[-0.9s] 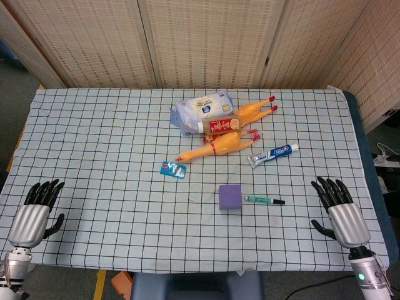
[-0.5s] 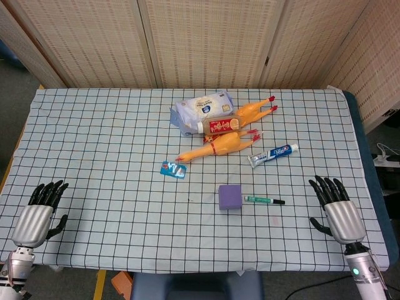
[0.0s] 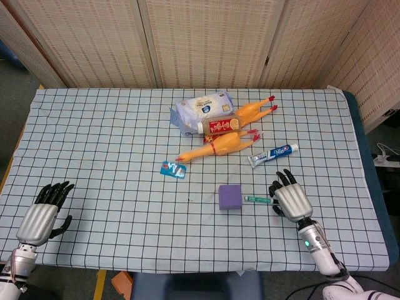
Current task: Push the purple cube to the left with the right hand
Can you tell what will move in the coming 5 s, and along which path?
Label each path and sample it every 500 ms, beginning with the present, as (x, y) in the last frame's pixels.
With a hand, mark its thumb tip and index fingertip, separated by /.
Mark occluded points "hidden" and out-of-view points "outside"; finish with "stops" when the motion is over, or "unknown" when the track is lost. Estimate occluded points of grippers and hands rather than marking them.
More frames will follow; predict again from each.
purple cube: (230, 197) (230, 197) (230, 197) (230, 197) (230, 197) (230, 197) (230, 197) (220, 196) (200, 194) (184, 193) (167, 191)
green marker pen: (264, 200) (264, 200) (264, 200) (264, 202) (267, 203) (271, 203) (271, 199) (252, 198) (232, 194) (215, 192) (197, 190)
left robot hand: (70, 217)/(73, 185) (69, 217)/(72, 185) (68, 216)/(71, 184) (66, 215)/(68, 182) (65, 214)/(68, 182) (65, 214)/(68, 182) (67, 215)/(69, 183) (66, 214)/(69, 183) (66, 214)/(68, 182) stops
right robot hand: (274, 207)/(271, 194) (265, 204)/(261, 192) (259, 204)/(255, 193) (258, 205)/(254, 196) (259, 206)/(256, 197) (263, 206)/(260, 196) (263, 202)/(261, 193) (245, 201)/(241, 192) (225, 199)/(219, 188) (208, 198)/(202, 186) (191, 196)/(184, 185)

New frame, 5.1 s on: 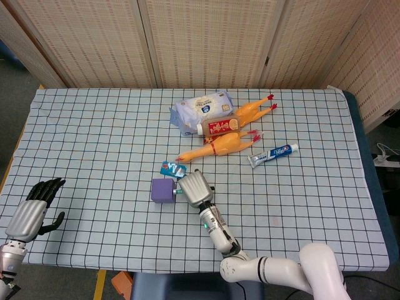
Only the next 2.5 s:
purple cube: (164, 191) (146, 190) (138, 189) stops
green marker pen: (194, 190) (176, 190) (169, 189) (206, 185) (275, 200) (276, 201)
left robot hand: (63, 213)/(65, 181) (62, 213)/(64, 181) (61, 213)/(63, 181) (63, 214)/(66, 182) (70, 217)/(75, 186) (70, 219)/(76, 187)
right robot hand: (187, 196)/(180, 184) (169, 196)/(162, 184) (162, 194)/(156, 182) (199, 190)/(193, 178) (267, 203)/(266, 193) (276, 207)/(268, 176)

